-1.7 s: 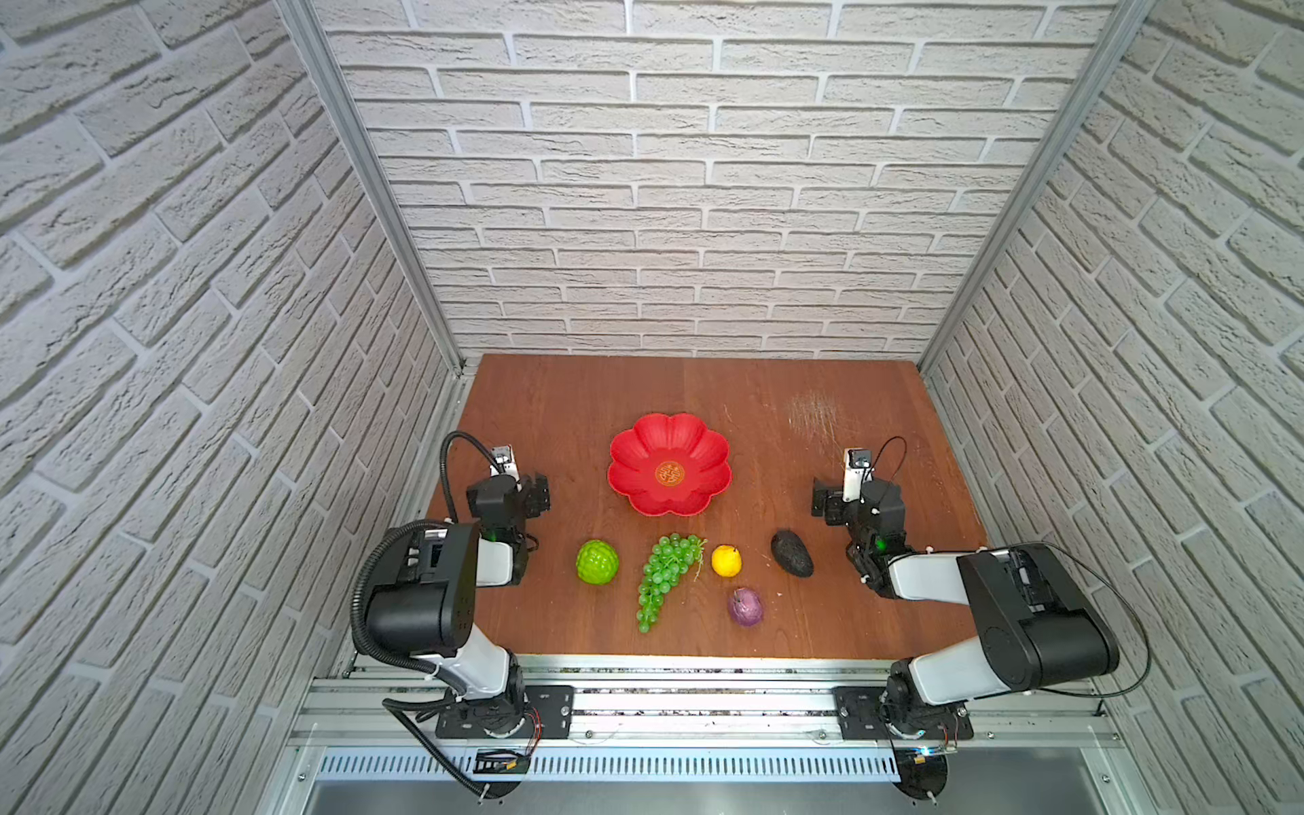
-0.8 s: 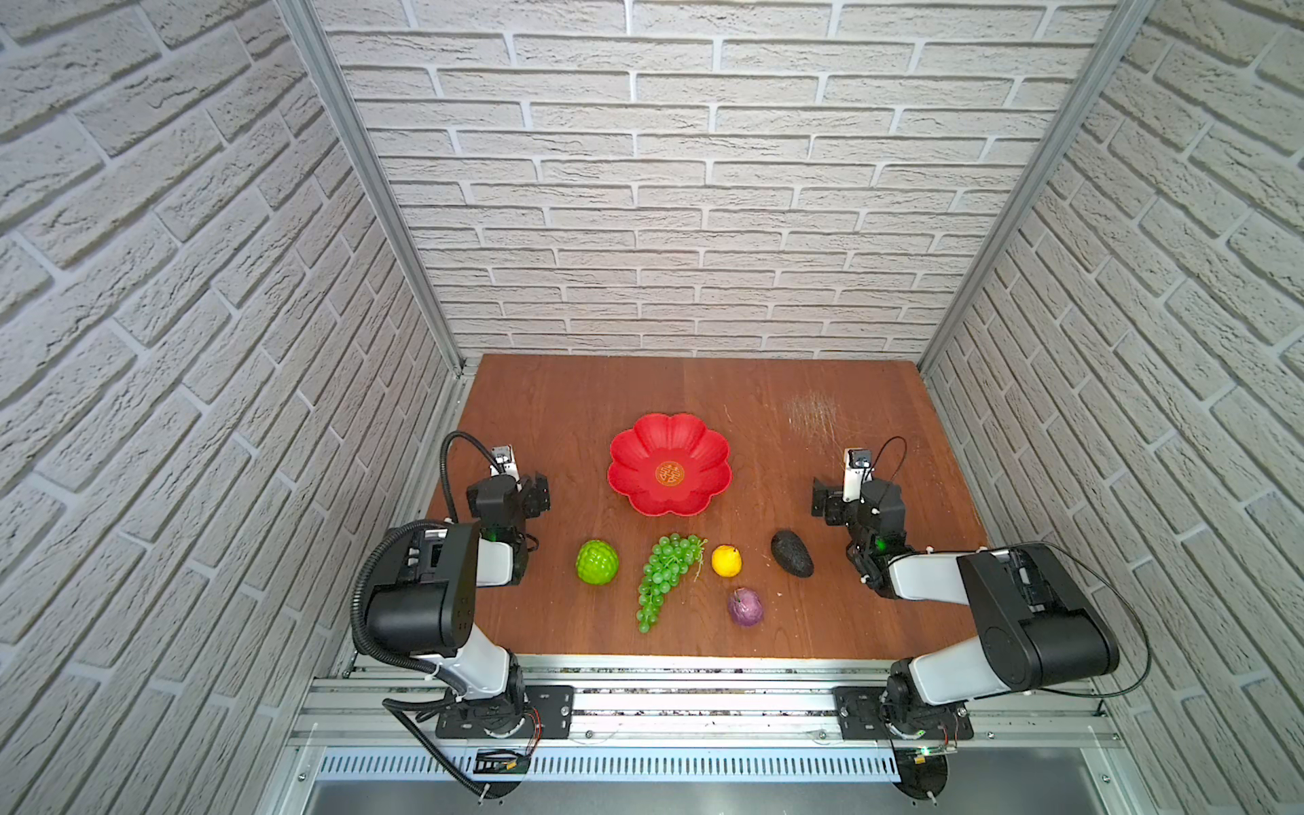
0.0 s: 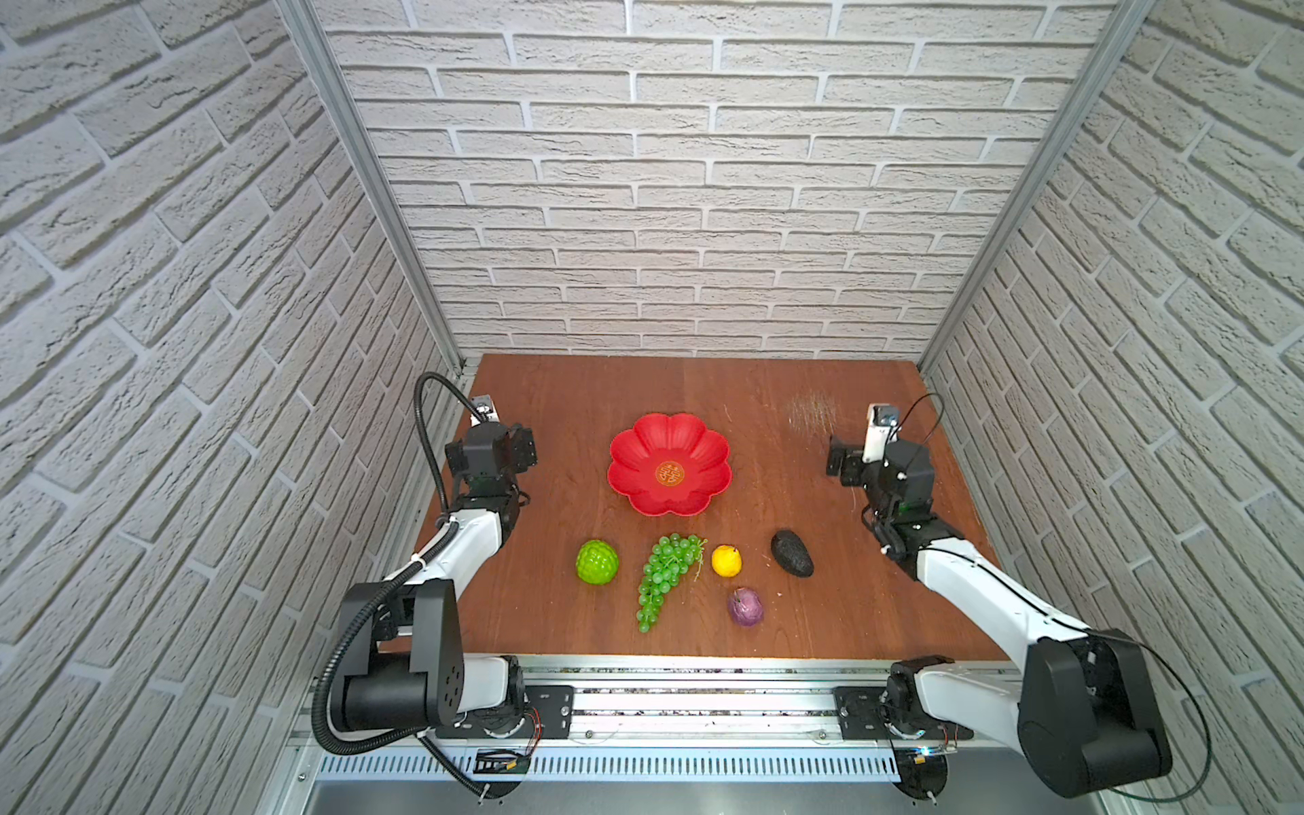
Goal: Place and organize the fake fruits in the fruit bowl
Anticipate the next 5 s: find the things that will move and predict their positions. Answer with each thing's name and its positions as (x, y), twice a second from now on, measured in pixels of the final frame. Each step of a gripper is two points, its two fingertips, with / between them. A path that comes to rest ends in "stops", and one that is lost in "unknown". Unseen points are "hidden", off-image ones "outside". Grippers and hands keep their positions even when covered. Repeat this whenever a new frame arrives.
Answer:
bumpy green fruit: (597, 562) (597, 562) (597, 562) (597, 562) (597, 562) (597, 560) (595, 549) (615, 502) (644, 454) (658, 445) (661, 449)
left gripper: (534, 456)/(530, 434) (562, 498)/(559, 469) (590, 539)/(589, 505) (606, 570)/(606, 530) (603, 580)/(603, 541) (601, 574)/(601, 542) (600, 563)/(600, 531) (620, 514)/(620, 483) (650, 464)/(650, 436) (662, 456)/(662, 429) (667, 459)/(667, 432)
right gripper: (827, 473)/(831, 444) (797, 470)/(796, 439) (768, 466)/(761, 433) (748, 466)/(738, 431) (746, 469)/(733, 434) (746, 471)/(733, 436) (746, 471)/(733, 436) (756, 485)/(742, 450) (766, 509)/(751, 476) (767, 523)/(750, 490) (766, 526)/(748, 493)

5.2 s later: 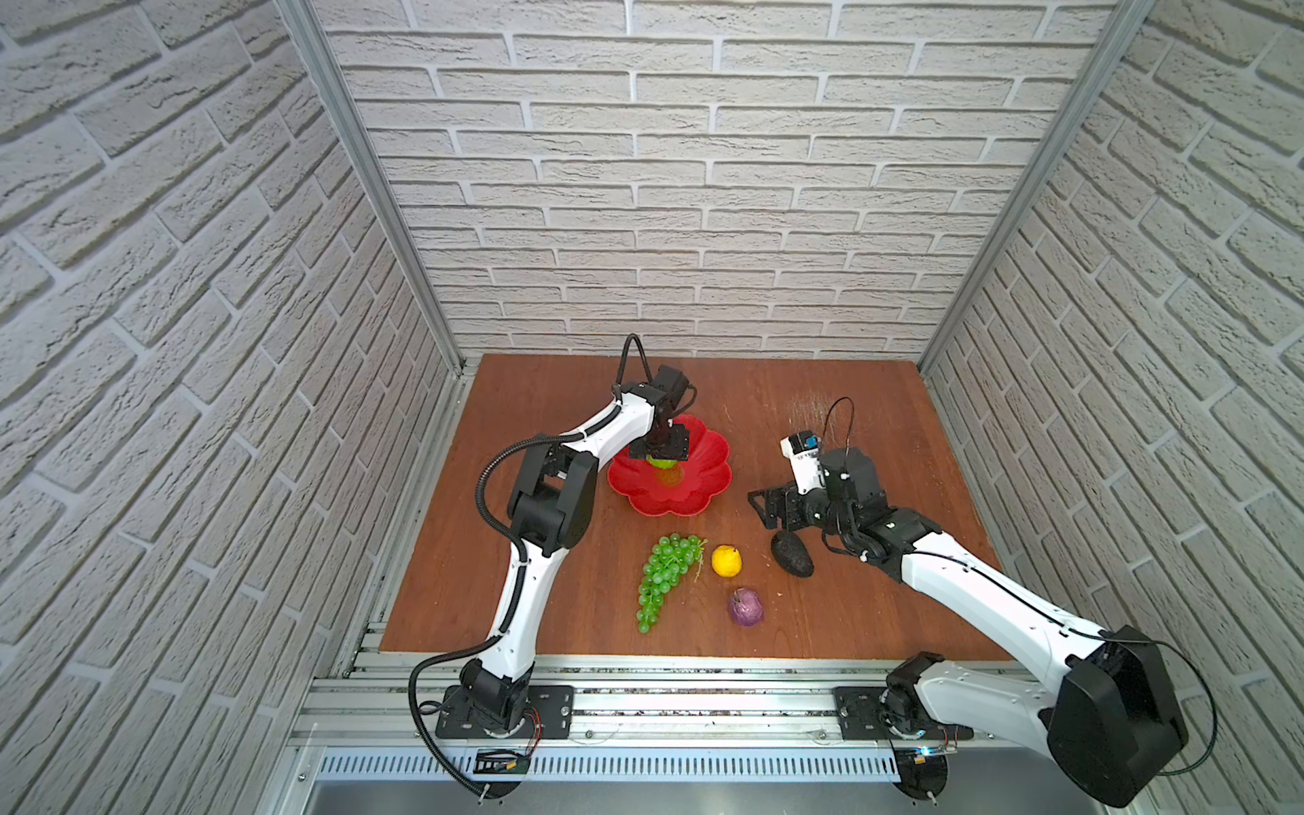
dark avocado: (790, 552) (790, 552) (790, 552) (790, 552) (790, 552) (790, 552) (790, 552) (788, 554) (789, 545) (754, 484) (718, 455)
left gripper: (668, 460)/(668, 434) (673, 464)/(675, 432) (674, 459)/(678, 427) (669, 460)/(675, 429) (643, 499)/(646, 464) (628, 511)/(628, 474) (624, 515)/(622, 478) (622, 517)/(620, 480) (618, 518)/(615, 481) (612, 516)/(606, 481) (608, 517)/(599, 482)
right gripper: (766, 526)/(748, 493) (768, 529)/(751, 496) (771, 532)/(755, 498) (776, 536)/(760, 501) (783, 544)/(770, 511) (786, 561)/(774, 528) (786, 569)/(774, 537) (785, 568)/(778, 539) (788, 557)/(783, 532) (752, 496)/(748, 473) (716, 467)/(712, 444)

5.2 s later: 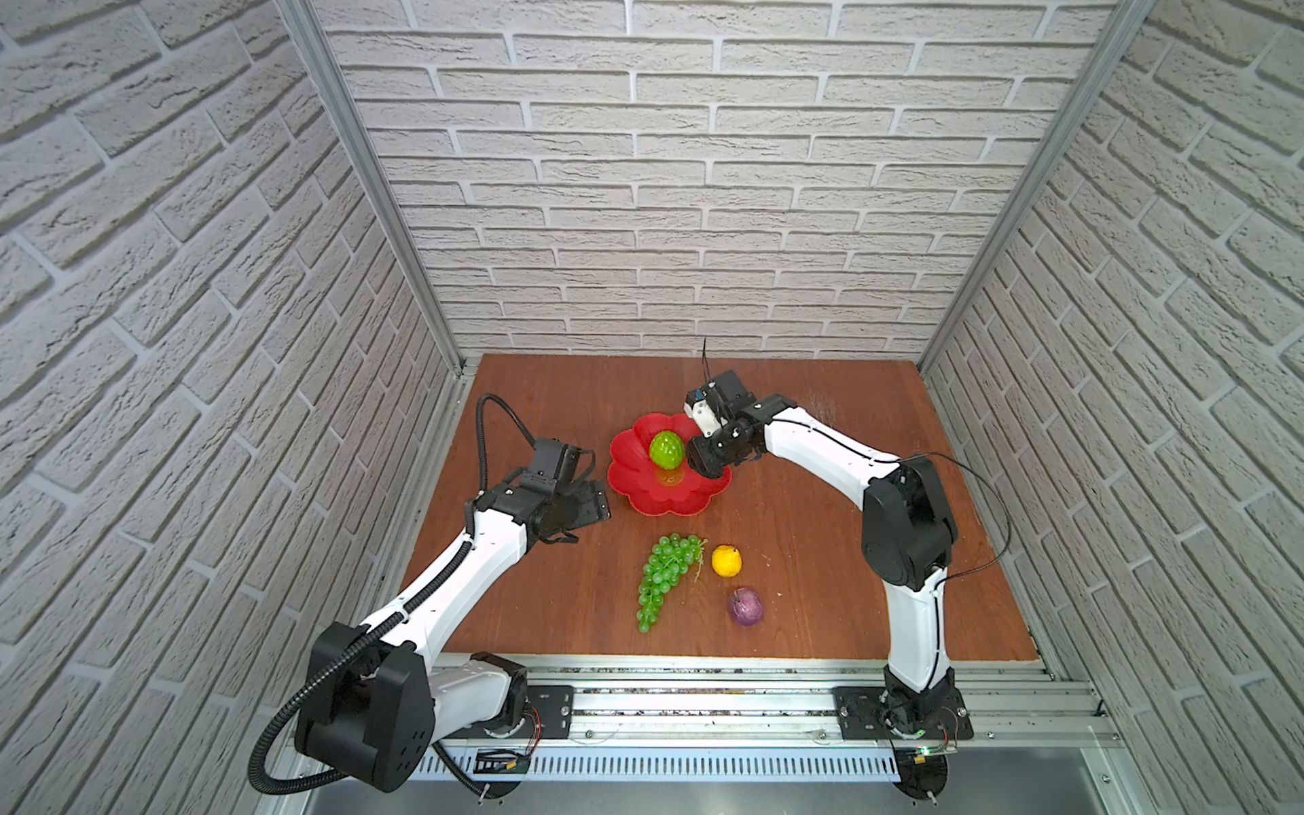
left gripper: (607, 518)/(597, 483) (607, 518)/(597, 483) (607, 518)/(597, 483) (607, 518)/(597, 483) (608, 518)/(598, 484) (618, 525)/(611, 490) (656, 540)/(658, 502) (704, 551)/(716, 515) (732, 559)/(751, 527) (725, 571)/(748, 540) (723, 572)/(745, 543)
right gripper: (703, 471)/(699, 448) (697, 469)/(693, 446) (697, 472)/(693, 450) (698, 472)/(690, 447) (699, 475)/(686, 445) (710, 476)/(696, 444) (746, 501)/(730, 469) (785, 537)/(773, 503) (809, 550)/(803, 515) stops

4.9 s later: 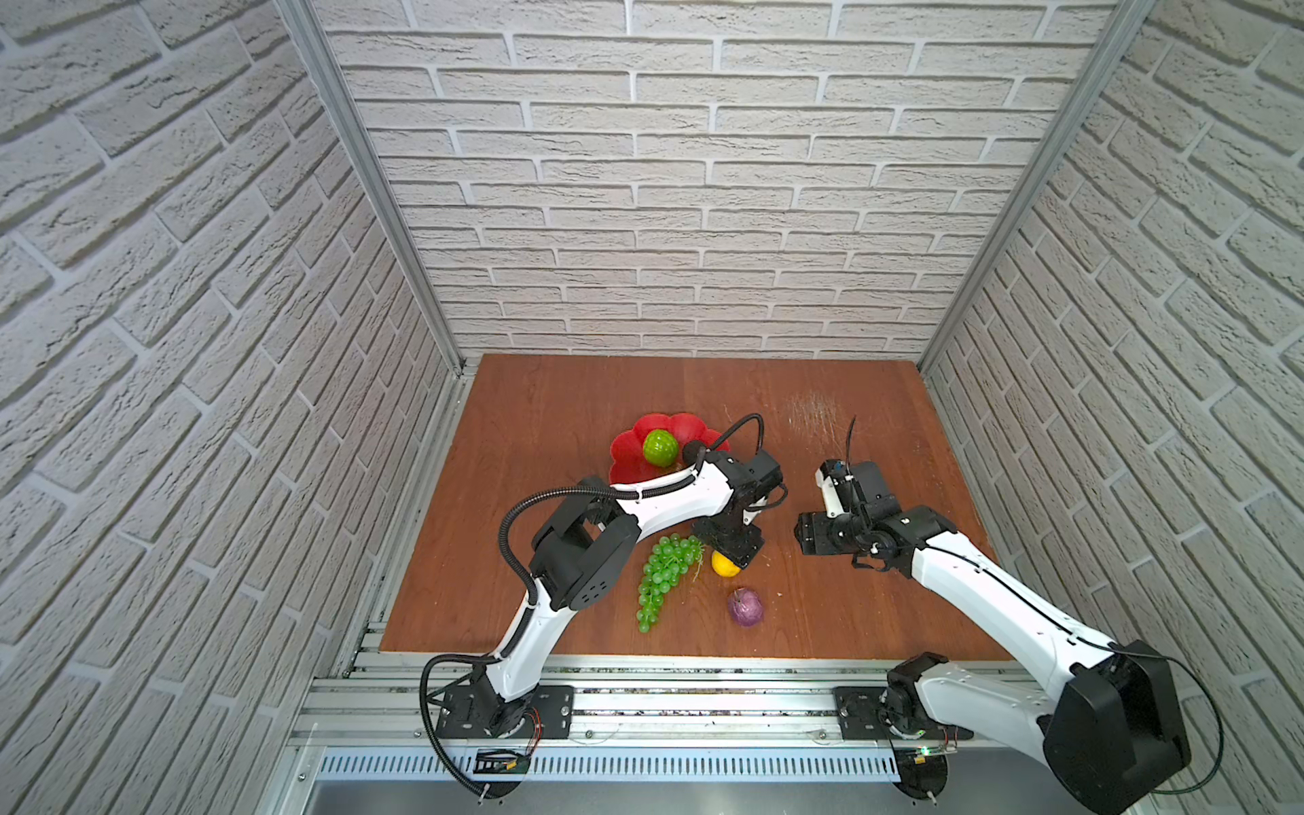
yellow lemon: (725, 560) (725, 560) (723, 560) (710, 534) (662, 469) (648, 473) (648, 471) hidden hidden hidden hidden
left gripper: (723, 573)/(746, 542) (723, 570)/(742, 546) (721, 568)/(738, 548) (709, 543)/(722, 522) (664, 479)/(670, 456) (648, 483)/(654, 460) stops
right gripper: (803, 552)/(797, 518) (805, 552)/(799, 518) (803, 552)/(797, 518) (799, 550)/(792, 515) (793, 544)/(784, 509) (768, 544)/(756, 511) (766, 546)/(752, 513) stops

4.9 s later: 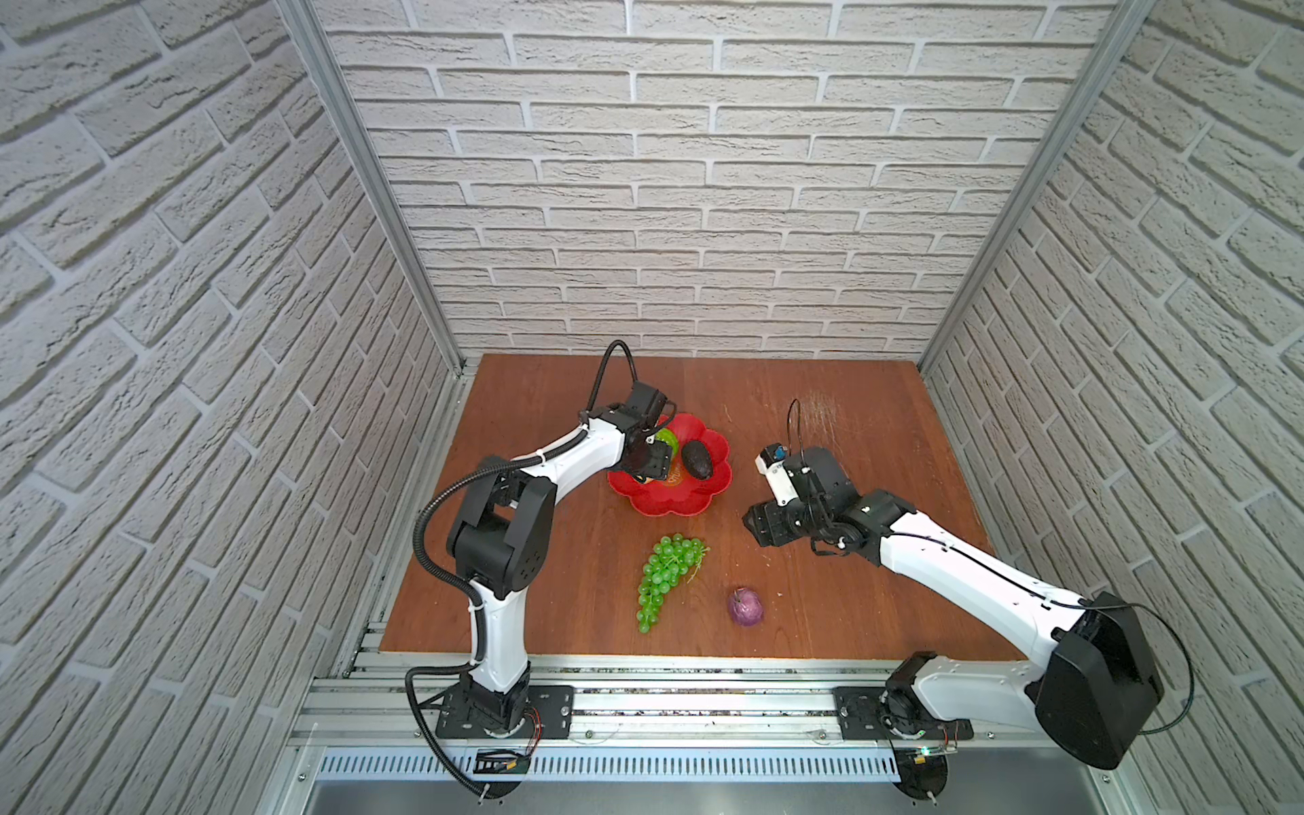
left gripper: (648, 483)/(658, 450) (647, 490)/(653, 457) (640, 501)/(644, 467) (638, 503)/(642, 468) (638, 505)/(640, 469) (638, 505)/(640, 469) (638, 505)/(640, 469) (638, 505)/(638, 469) stops
right gripper: (760, 544)/(744, 511) (757, 567)/(741, 532) (749, 626)/(729, 594) (742, 633)/(722, 604) (745, 632)/(723, 603) (751, 630)/(727, 601) (756, 628)/(731, 597) (755, 625)/(734, 597) (756, 625)/(737, 599) (744, 606)/(726, 580) (696, 503)/(679, 481)

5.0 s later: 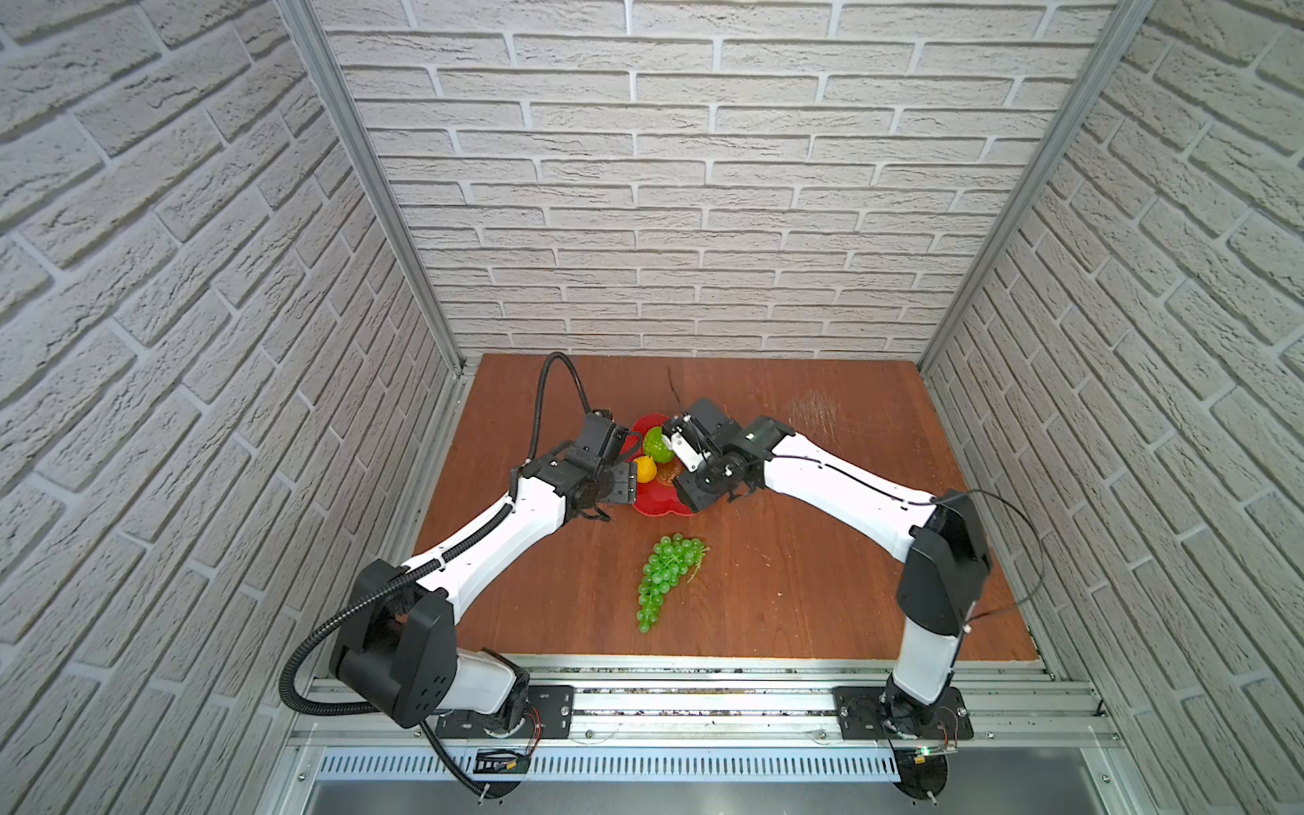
right gripper: (697, 503)/(681, 481) (678, 499)/(664, 477) (684, 499)/(669, 477) (687, 501)/(672, 479) (687, 503)/(672, 481) (688, 505)/(669, 479) (687, 493)/(666, 467) (721, 531)/(700, 506) (720, 569)/(700, 552) (713, 561)/(701, 550) (705, 553)/(698, 546)

